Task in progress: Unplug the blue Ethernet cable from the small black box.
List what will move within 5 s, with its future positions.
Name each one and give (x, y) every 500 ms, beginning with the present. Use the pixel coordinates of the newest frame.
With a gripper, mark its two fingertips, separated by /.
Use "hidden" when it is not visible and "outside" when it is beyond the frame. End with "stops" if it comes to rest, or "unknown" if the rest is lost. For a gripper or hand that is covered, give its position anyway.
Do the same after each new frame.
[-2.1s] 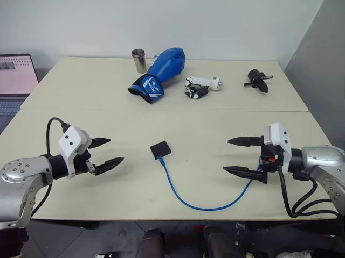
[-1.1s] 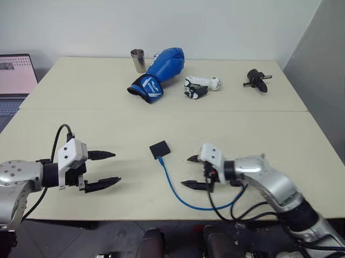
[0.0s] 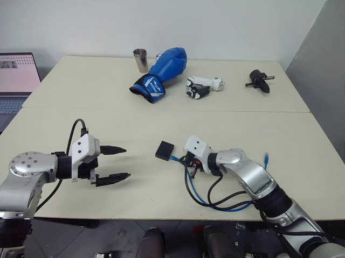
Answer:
small black box: (164, 150) (180, 152) (190, 154) (191, 151) (191, 148) (175, 144) (166, 142) (164, 140) (165, 140) (166, 142) (167, 143)
blue Ethernet cable: (223, 187) (239, 185) (252, 182) (253, 181) (254, 180) (247, 169) (242, 163) (241, 160) (241, 160) (242, 162) (243, 163)
left gripper: (127, 150)/(131, 174) (133, 150)/(136, 174) (138, 151)/(142, 174) (140, 152)/(146, 172) (143, 152)/(149, 171) (155, 142)/(160, 153) (164, 137)/(168, 145) (166, 138)/(170, 144) (167, 140)/(170, 145) (169, 142)/(171, 147) (170, 143)/(172, 149)
right gripper: (181, 158)/(179, 161) (195, 154)/(192, 162) (203, 151)/(200, 163) (202, 151)/(199, 160) (201, 151)/(199, 156) (187, 145)/(186, 150) (178, 142)/(179, 148) (176, 140)/(177, 145) (178, 137)/(179, 147) (182, 136)/(182, 152) (184, 143)/(181, 155)

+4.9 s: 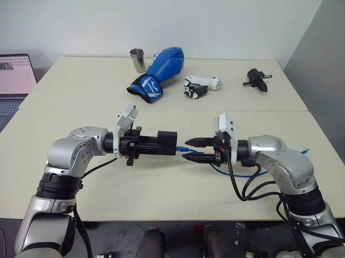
small black box: (167, 143) (167, 143) (167, 143) (167, 145) (167, 148) (170, 150) (164, 146) (165, 147) stops
left gripper: (170, 143)/(172, 149) (170, 143)/(172, 149) (170, 143)/(172, 149) (170, 145)/(171, 150) (170, 148)/(171, 154) (172, 150)/(174, 157) (167, 146)/(168, 152) (168, 147)/(169, 153) stops
right gripper: (184, 142)/(182, 155) (181, 143)/(177, 154) (180, 144)/(176, 154) (180, 148)/(177, 153) (180, 152)/(178, 157) (184, 155)/(182, 160) (184, 149)/(182, 158) (180, 148)/(176, 157) (177, 149)/(174, 157) stops

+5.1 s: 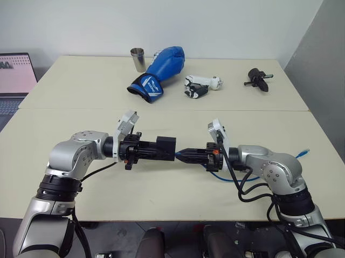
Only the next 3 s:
small black box: (166, 149) (161, 149) (157, 141) (152, 129) (127, 120) (126, 123) (125, 125)
blue Ethernet cable: (242, 167) (247, 167) (261, 155) (270, 153) stops
left gripper: (169, 149)/(170, 155) (164, 149)/(165, 155) (161, 140)/(162, 145) (154, 129)/(157, 133) (125, 118)/(132, 120) (119, 127)/(131, 130) (109, 137)/(126, 144)
right gripper: (177, 152)/(175, 156) (193, 149)/(191, 153) (220, 121)/(217, 124) (225, 118)/(215, 125) (191, 125)/(183, 142) (192, 132)/(184, 148) (201, 140)/(192, 156)

